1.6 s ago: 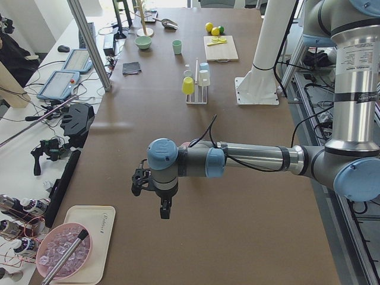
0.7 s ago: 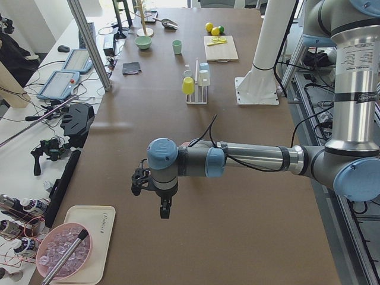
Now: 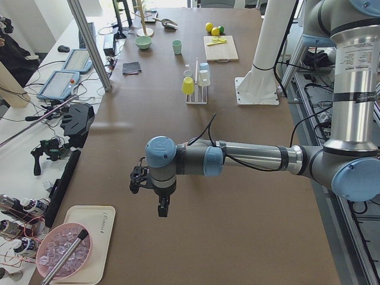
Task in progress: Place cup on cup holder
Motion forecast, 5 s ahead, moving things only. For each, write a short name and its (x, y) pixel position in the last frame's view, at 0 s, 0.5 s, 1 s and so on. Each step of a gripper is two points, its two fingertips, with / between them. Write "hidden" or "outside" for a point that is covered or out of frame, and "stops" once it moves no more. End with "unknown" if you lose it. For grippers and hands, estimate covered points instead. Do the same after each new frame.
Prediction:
robot's left gripper: (165, 212)/(168, 190) (164, 211)/(168, 189) (164, 214)/(168, 192) (161, 215)/(166, 193) (158, 213)/(163, 191) (151, 199)/(156, 178) (151, 175)/(158, 159) (149, 156)/(158, 143) (156, 148)/(165, 136) (164, 150)/(173, 139) (170, 154)/(178, 143)
robot's right gripper: (199, 8)/(197, 2) (200, 9)/(198, 3) (200, 9)/(198, 3) (199, 9)/(196, 4) (193, 13)/(189, 8) (187, 21)/(182, 16) (183, 31)/(176, 25) (176, 40)/(170, 35) (175, 46)/(168, 41) (179, 51)/(171, 45) (179, 50)/(170, 46)

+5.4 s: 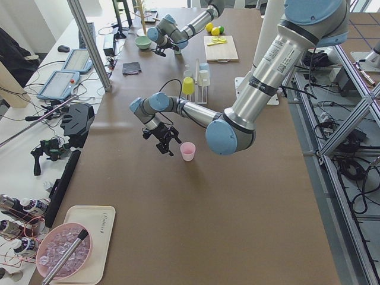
pink cup: (188, 151) (188, 151) (188, 151) (188, 151) (188, 151) (188, 151) (188, 151) (188, 150) (188, 147) (181, 136) (175, 124)
green cup: (177, 47) (177, 47) (177, 47) (177, 47) (177, 47) (177, 47) (177, 47) (177, 47) (177, 46) (175, 41) (173, 37)
robot's left gripper: (173, 156)/(181, 144) (177, 159)/(184, 147) (180, 161)/(186, 149) (181, 162)/(187, 150) (183, 162)/(188, 150) (185, 162)/(190, 150) (186, 162)/(191, 149) (187, 160)/(192, 149) (188, 156)/(192, 147) (185, 142)/(192, 133) (167, 135)/(175, 127)
robot's right gripper: (179, 50)/(170, 47) (180, 51)/(171, 49) (182, 52)/(173, 50) (183, 51)/(173, 49) (183, 51)/(173, 49) (183, 50)/(173, 49) (184, 49)/(174, 48) (184, 49)/(174, 47) (184, 48)/(175, 47) (182, 45)/(174, 44) (179, 38)/(171, 37)

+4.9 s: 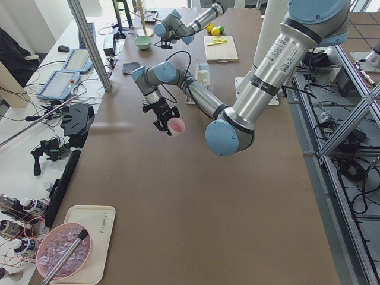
pink cup: (176, 126) (171, 116) (167, 105) (170, 95) (176, 92) hidden hidden hidden hidden hidden (214, 61)
green cup: (173, 37) (173, 34) (172, 31) (174, 31) (175, 32) (176, 33) (177, 34) (177, 34) (179, 40) (181, 47) (183, 53)
robot's left gripper: (171, 136)/(179, 128) (159, 128)/(169, 121) (158, 109)/(169, 104) (161, 98)/(172, 93) (164, 92)/(175, 87) (173, 84)/(183, 78) (180, 75)/(191, 71) (185, 65)/(196, 61) (190, 57)/(201, 53) (200, 59)/(211, 55) (208, 60)/(217, 56)
robot's right gripper: (179, 39)/(171, 38) (178, 35)/(170, 34) (179, 33)/(171, 32) (181, 34)/(173, 34) (181, 37)/(173, 37) (179, 35)/(172, 35) (175, 29)/(168, 30) (178, 36)/(172, 37) (184, 48)/(178, 49) (182, 55)/(175, 54) (185, 57)/(178, 56)

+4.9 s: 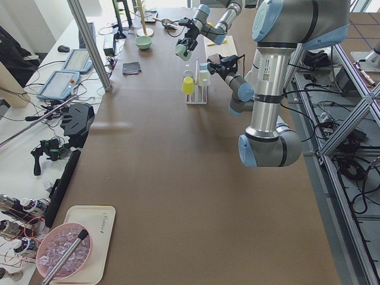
pink cup: (214, 61) (211, 62) (208, 63) (206, 65) (203, 66) (202, 68) (202, 71) (202, 74) (202, 78) (204, 86) hidden
green cup: (183, 52) (184, 55) (185, 57) (186, 58) (187, 59) (186, 60) (185, 60) (185, 60) (186, 63) (188, 68) hidden
robot's left gripper: (208, 60)/(217, 56) (206, 61)/(215, 57) (202, 63)/(211, 59) (199, 66)/(208, 63) (197, 67)/(206, 63) (196, 69)/(205, 65) (196, 71)/(205, 67) (196, 72)/(205, 69) (196, 77)/(205, 73) (195, 77)/(207, 72) (189, 67)/(202, 62)
robot's right gripper: (184, 56)/(176, 55) (189, 60)/(180, 59) (186, 61)/(178, 59) (186, 63)/(178, 61) (189, 64)/(180, 62) (188, 64)/(180, 62) (186, 64)/(178, 62) (186, 65)/(178, 62) (188, 65)/(180, 63) (190, 65)/(179, 62) (191, 64)/(180, 62)

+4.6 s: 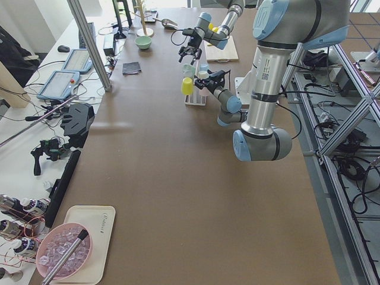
robot's left gripper: (195, 76)/(207, 71) (184, 63)/(197, 59) (161, 60)/(174, 54) (140, 77)/(154, 69) (141, 98)/(153, 88) (152, 144)/(161, 131) (157, 191)/(161, 173) (161, 204)/(162, 183) (171, 211)/(172, 190) (169, 215)/(170, 194) (168, 215)/(169, 194)
robot's right gripper: (190, 65)/(180, 62) (191, 64)/(180, 62) (195, 58)/(184, 55) (192, 47)/(184, 43) (186, 40)/(181, 35) (181, 23)/(180, 18) (185, 12)/(187, 6) (193, 10)/(194, 4) stops

